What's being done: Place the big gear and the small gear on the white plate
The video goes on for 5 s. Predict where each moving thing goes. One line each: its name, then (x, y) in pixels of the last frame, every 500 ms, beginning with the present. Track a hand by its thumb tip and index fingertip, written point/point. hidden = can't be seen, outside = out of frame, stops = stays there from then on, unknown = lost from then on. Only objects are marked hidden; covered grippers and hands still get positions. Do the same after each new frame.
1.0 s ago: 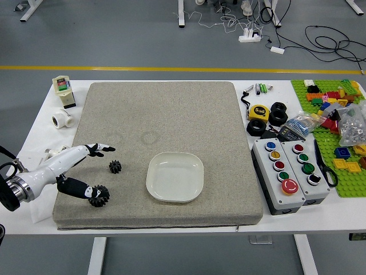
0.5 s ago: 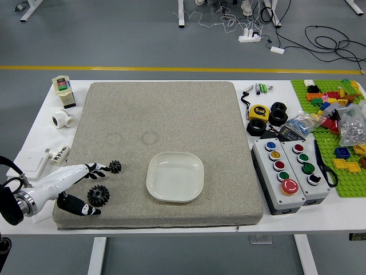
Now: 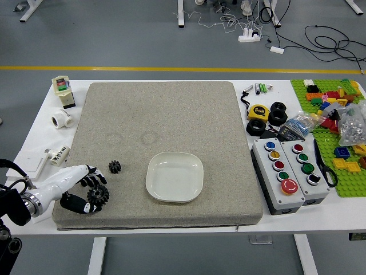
big black gear: (98, 196) (99, 196) (122, 170) (169, 166) (171, 178) stops
small black gear: (115, 167) (115, 167) hidden hidden hidden hidden (115, 167) (114, 167) (123, 161) (144, 162) (166, 179)
white and black robot hand: (101, 209)/(106, 183) (102, 209)/(106, 186) (125, 184)/(130, 160) (170, 179)/(178, 158) (175, 175)/(184, 138) (144, 173)/(154, 135) (125, 173)/(136, 144) (119, 172)/(128, 155) (126, 165)/(135, 153) (145, 166)/(158, 149) (166, 183)/(185, 156)

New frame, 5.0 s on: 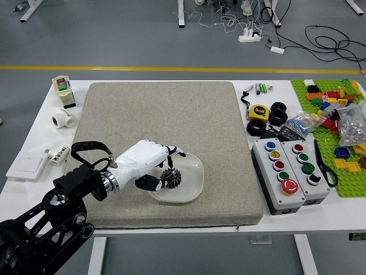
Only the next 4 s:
small black gear: (166, 179) (165, 191) stops
white and black robot hand: (166, 183)/(185, 156) (168, 191)/(186, 147) (152, 161)/(156, 117) (107, 137)/(95, 102) (102, 120)/(89, 104) (93, 107)/(93, 106) (72, 96)/(85, 101) (72, 96)/(84, 100) (74, 97)/(83, 101)

